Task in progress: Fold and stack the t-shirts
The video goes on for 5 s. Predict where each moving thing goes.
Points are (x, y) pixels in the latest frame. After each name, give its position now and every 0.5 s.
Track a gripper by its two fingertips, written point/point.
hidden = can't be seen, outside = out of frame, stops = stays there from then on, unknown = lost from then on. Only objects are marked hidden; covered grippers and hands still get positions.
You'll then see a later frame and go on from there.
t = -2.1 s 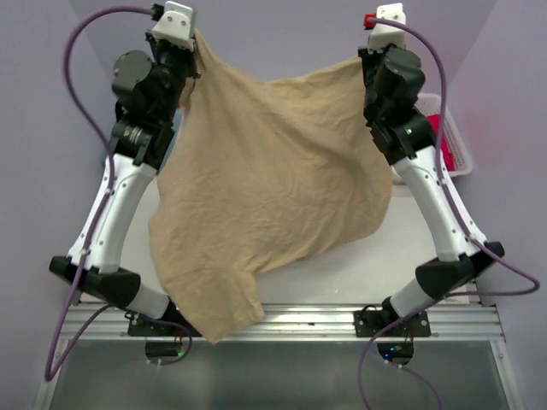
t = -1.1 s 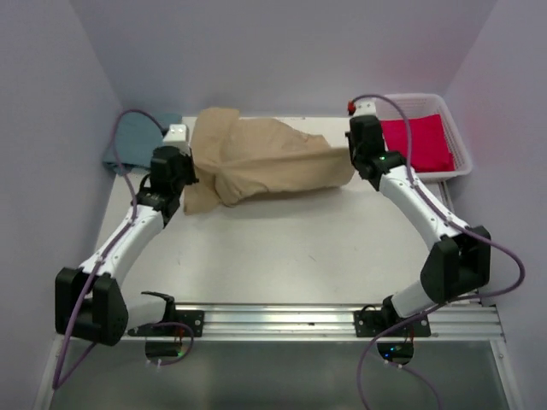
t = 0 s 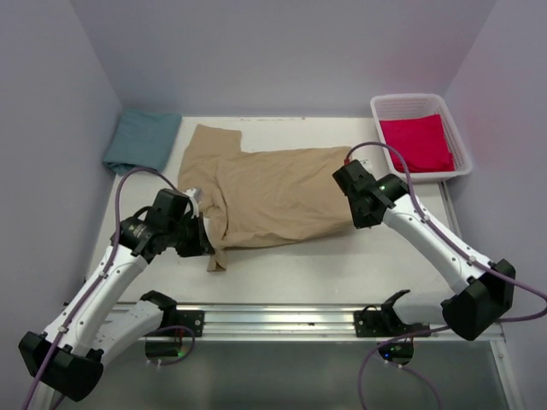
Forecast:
tan t-shirt: (265, 193) (274, 211) (275, 213) (275, 213) (275, 213) (278, 206) (284, 194) (287, 191) stops
robot's left gripper: (214, 252)/(214, 252) (195, 237)/(223, 232) (205, 220)/(228, 216) (211, 163)/(225, 159) (215, 182)/(226, 178) (230, 170)/(230, 170) (241, 154)/(241, 154) (227, 129)/(243, 124) (236, 147)/(236, 147) (250, 151)/(250, 151) (237, 162)/(237, 162)
robot's right gripper: (368, 222)/(368, 222) (365, 221)/(396, 216) (353, 190)/(353, 190) (340, 174)/(340, 174) (335, 181)/(335, 181) (346, 175)/(346, 175) (354, 159)/(354, 159) (359, 157)/(359, 157) (297, 173)/(297, 173) (256, 218)/(256, 218) (291, 192)/(291, 192)

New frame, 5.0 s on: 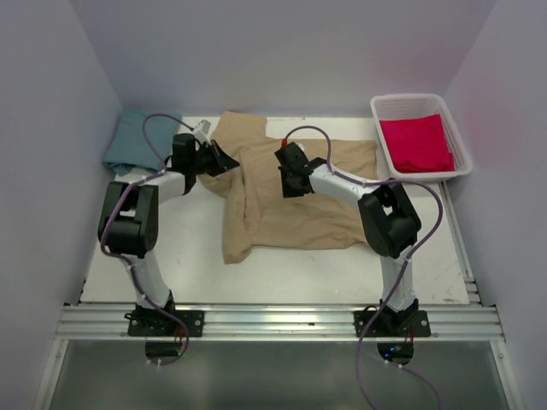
tan t-shirt: (289, 190) (289, 190) (289, 190) (286, 188) (286, 186) (288, 188) (289, 188) (290, 180) (286, 175) (280, 175) (275, 170)
robot's left gripper: (239, 164)/(239, 164) (240, 183)/(240, 183) (231, 207)/(231, 207) (219, 228)/(219, 228) (202, 238)/(202, 238) (231, 217)/(231, 217) (242, 204)/(242, 204) (247, 177)/(247, 177) (229, 160)/(229, 160) (226, 176)/(226, 176) (225, 173)/(225, 173)
robot's right gripper: (289, 195)/(289, 195) (293, 176)/(293, 176) (295, 175)/(295, 175) (303, 171)/(303, 171) (304, 169)/(304, 169) (307, 178)/(307, 178) (320, 195)/(320, 195) (336, 204)/(336, 204) (342, 217)/(342, 217) (338, 216)/(338, 216) (345, 178)/(345, 178)

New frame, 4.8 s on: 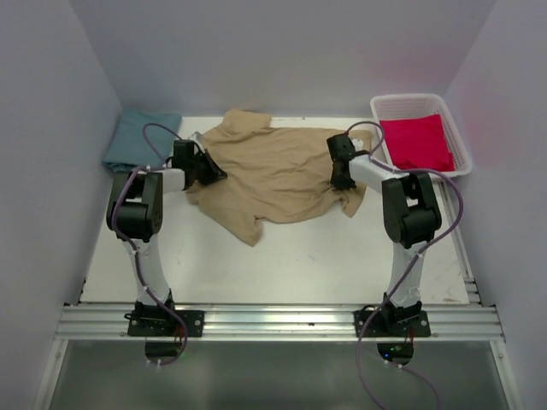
tan t-shirt: (275, 172) (275, 167) (276, 167) (275, 173) (267, 198) (266, 206) (265, 212) (266, 212) (267, 214) (272, 222) (276, 230)
robot's left gripper: (226, 175)/(226, 175) (219, 171)/(219, 171) (233, 188)/(233, 188) (228, 204)/(228, 204) (226, 246)/(226, 246) (218, 266)/(218, 266) (221, 231)/(221, 231) (222, 233)/(222, 233) (223, 223)/(223, 223) (222, 227)/(222, 227) (220, 211)/(221, 211)
robot's right gripper: (343, 188)/(343, 188) (348, 180)/(348, 180) (350, 190)/(350, 190) (350, 204)/(350, 204) (345, 237)/(345, 237) (352, 252)/(352, 252) (341, 227)/(341, 227) (348, 228)/(348, 228) (355, 238)/(355, 238) (361, 263)/(361, 263) (347, 224)/(347, 224)

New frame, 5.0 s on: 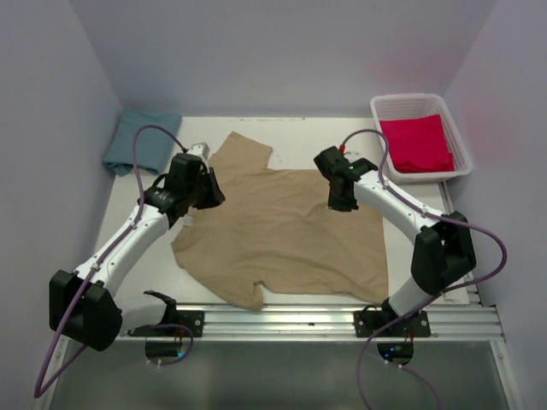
tan t-shirt: (276, 230) (276, 230) (276, 230) (276, 230) (276, 230) (276, 229) (272, 226) (269, 221) (269, 221) (271, 219) (273, 217)
robot's left gripper: (219, 199)/(223, 198) (221, 145)/(236, 140) (222, 141)/(235, 136) (226, 135)/(237, 131) (237, 134)/(237, 134) (237, 137)/(237, 137) (207, 118)/(207, 118) (201, 124)/(201, 124) stops
robot's right gripper: (343, 210)/(343, 210) (327, 185)/(357, 186) (342, 188)/(372, 191) (340, 198)/(369, 199) (341, 198)/(367, 200) (342, 201)/(367, 202) (342, 171)/(365, 174) (341, 156)/(361, 159) (355, 162)/(371, 165) (356, 160)/(368, 163) (360, 156)/(365, 157)

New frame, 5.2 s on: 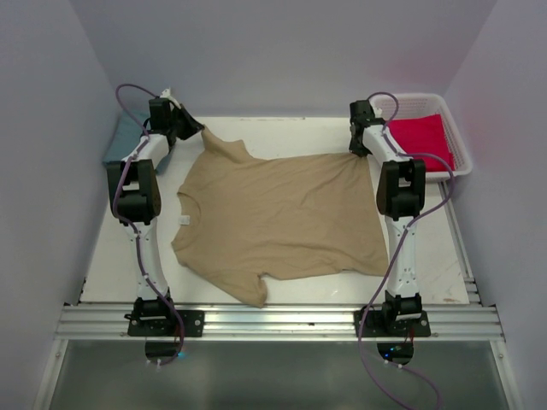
tan t-shirt: (274, 216) (274, 216) (274, 216) (274, 216) (274, 216) (275, 216) (277, 215) (277, 216) (277, 220) (277, 227) (278, 232)
robot's left gripper: (203, 127)/(203, 127) (203, 129)/(203, 129) (204, 130)/(204, 130) (203, 130)/(203, 130) (203, 132)/(203, 132) (203, 131)/(203, 131) (203, 125)/(203, 125) (198, 124)/(198, 124) (190, 143)/(190, 143) (184, 159)/(184, 159) (181, 173)/(181, 173)
robot's right gripper: (362, 155)/(362, 155) (358, 154)/(369, 156) (361, 142)/(374, 145) (359, 148)/(370, 150) (363, 152)/(364, 152) (365, 154)/(365, 154) (372, 145)/(372, 145) (377, 157)/(377, 157) (380, 172)/(380, 172) (381, 182)/(381, 182) (383, 190)/(383, 190)

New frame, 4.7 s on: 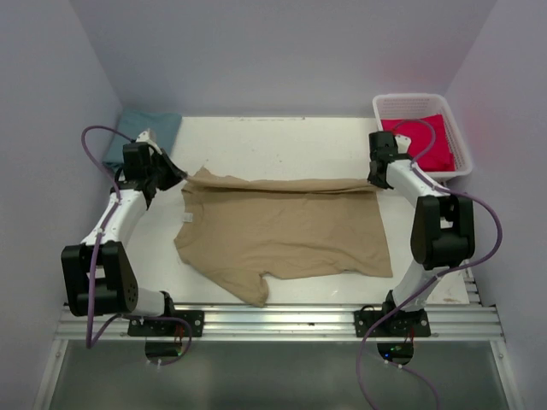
robot's left gripper: (185, 174)/(185, 174) (181, 175)/(181, 175) (169, 195)/(182, 187) (169, 186)/(185, 176) (204, 189)/(213, 183) (221, 194)/(230, 189) (222, 191)/(232, 187) (224, 190)/(232, 187) (224, 194)/(230, 192) (227, 196)/(227, 196) (227, 205)/(227, 205)
robot's right gripper: (382, 184)/(382, 184) (383, 195)/(383, 195) (372, 197)/(395, 206) (373, 188)/(373, 188) (304, 193)/(304, 193) (309, 198)/(309, 198) (311, 200)/(311, 200) (312, 203)/(312, 203) stops

